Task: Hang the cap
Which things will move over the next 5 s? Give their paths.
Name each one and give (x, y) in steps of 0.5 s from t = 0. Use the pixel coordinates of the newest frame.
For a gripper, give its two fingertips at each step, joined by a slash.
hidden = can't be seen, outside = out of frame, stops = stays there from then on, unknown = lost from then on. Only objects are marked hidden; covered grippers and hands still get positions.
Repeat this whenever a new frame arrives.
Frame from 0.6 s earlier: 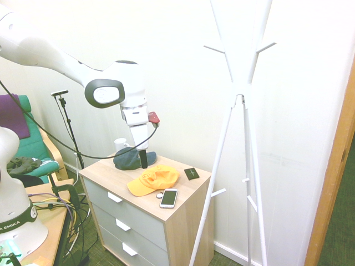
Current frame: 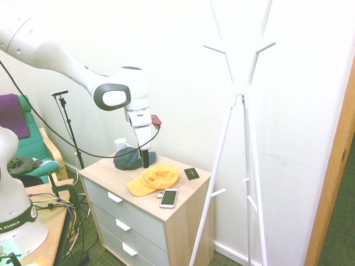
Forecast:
yellow cap: (154, 180) (154, 180) (154, 180) (154, 180) (154, 180) (155, 180) (155, 180) (159, 171) (162, 162) (166, 148) (169, 118)
gripper: (148, 164)/(144, 154) (152, 162)/(147, 154) (155, 161)/(150, 154) (159, 171)/(154, 164) (162, 173)/(156, 166) (163, 172)/(157, 166) (161, 170)/(158, 167) (160, 168)/(159, 167) (158, 152)/(157, 152) (160, 126)/(160, 126) (161, 102)/(161, 103)

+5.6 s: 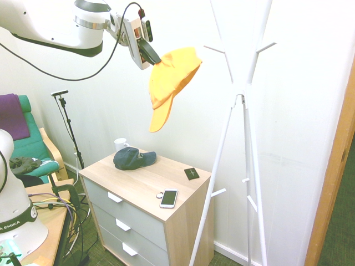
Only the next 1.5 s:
yellow cap: (172, 82) (174, 54) (188, 55) (199, 70)
gripper: (159, 63)/(159, 64) (157, 30)/(158, 32) (178, 29)/(178, 32) (184, 57)/(184, 59)

